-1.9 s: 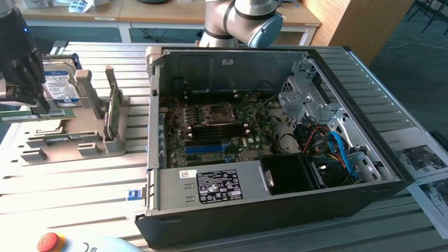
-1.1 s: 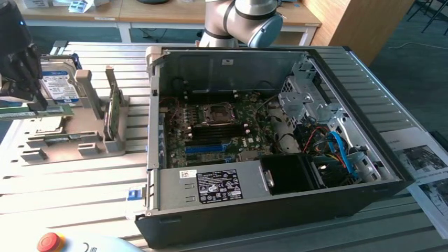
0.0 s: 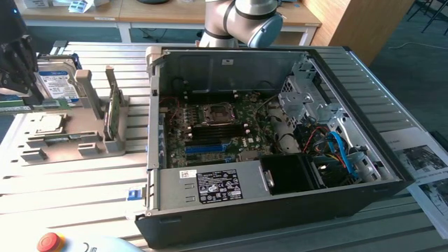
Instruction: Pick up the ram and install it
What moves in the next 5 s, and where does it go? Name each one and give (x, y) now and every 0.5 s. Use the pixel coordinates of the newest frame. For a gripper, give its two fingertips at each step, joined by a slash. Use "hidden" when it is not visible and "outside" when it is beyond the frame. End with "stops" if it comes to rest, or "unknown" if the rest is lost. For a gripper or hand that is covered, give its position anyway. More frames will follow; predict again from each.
green RAM stick: (27, 106) (24, 104) (22, 101) (20, 99) (18, 97) (16, 94) (14, 92) (13, 90) stops
gripper: (38, 104)/(38, 105) (36, 102)/(36, 103) (35, 99)/(34, 100) (33, 97)/(32, 98) (31, 94)/(30, 95) (29, 92)/(28, 93) (27, 90)/(27, 91) (25, 88)/(25, 88) stops

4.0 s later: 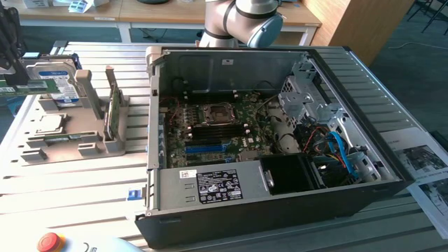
green RAM stick: (11, 87) (13, 87) (14, 87) (16, 87) (17, 87) (19, 87) (23, 87) (26, 87) (29, 87) (32, 87) (35, 87)
gripper: (24, 86)/(24, 87) (24, 86)/(24, 86) (25, 86)/(25, 86) (28, 85)/(27, 86) (30, 85)/(30, 86) (34, 85)/(33, 86) (37, 85)/(36, 86) (40, 85)/(40, 86) (43, 85)/(43, 86) (46, 85)/(46, 86) (50, 85)/(50, 86)

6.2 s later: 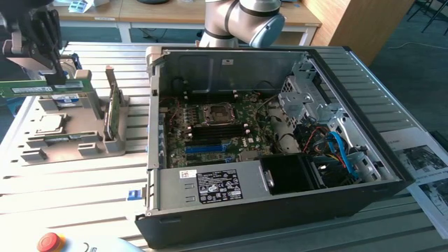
green RAM stick: (44, 87) (48, 87) (53, 87) (58, 87) (62, 87) (67, 87) (72, 87) (78, 88) (83, 88) (89, 88) (94, 88)
gripper: (59, 85)/(59, 86) (63, 85)/(63, 86) (68, 85)/(67, 86) (72, 85)/(72, 86) (77, 85)/(76, 86) (81, 85)/(81, 86) (86, 85)/(86, 86) (91, 85)/(91, 86) (96, 85)/(96, 86) (101, 86)/(101, 86) (107, 86)/(107, 86)

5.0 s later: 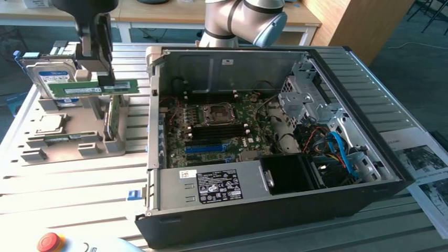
green RAM stick: (94, 88) (100, 88) (105, 88) (110, 89) (115, 89) (121, 89) (126, 90) (132, 90) (137, 90) (143, 90) (149, 90)
gripper: (107, 86)/(107, 86) (112, 86)/(112, 86) (117, 86)/(117, 87) (122, 86)/(122, 87) (127, 86)/(127, 87) (132, 87)/(132, 87) (137, 87)/(137, 87) (143, 87)/(143, 88) (148, 87)/(148, 88) (154, 87)/(154, 88) (160, 88)/(160, 88)

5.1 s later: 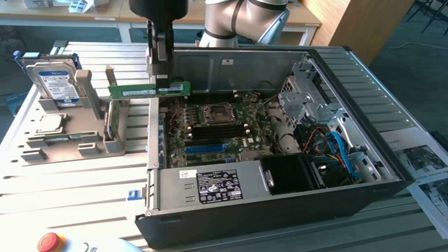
green RAM stick: (150, 90) (156, 90) (161, 91) (167, 91) (173, 91) (179, 91) (184, 92) (189, 92) (194, 92) (204, 92) (212, 92)
gripper: (161, 88)/(161, 88) (167, 88)/(167, 88) (172, 88)/(173, 89) (178, 88)/(178, 89) (184, 88)/(184, 89) (190, 88)/(190, 89) (195, 89)/(195, 89) (200, 89)/(201, 89) (205, 89)/(206, 90) (219, 89)/(219, 90) (224, 89)/(224, 90)

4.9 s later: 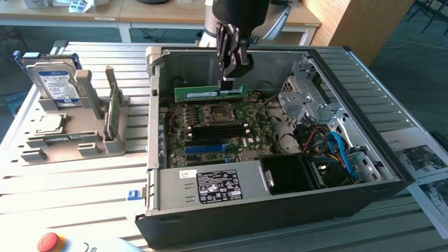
green RAM stick: (211, 92) (215, 93) (219, 93) (223, 93) (227, 93) (228, 93) stops
gripper: (223, 89)/(223, 90) (228, 90)/(228, 90) (232, 90)/(233, 90) (236, 90)/(237, 90) (240, 90)/(240, 90) stops

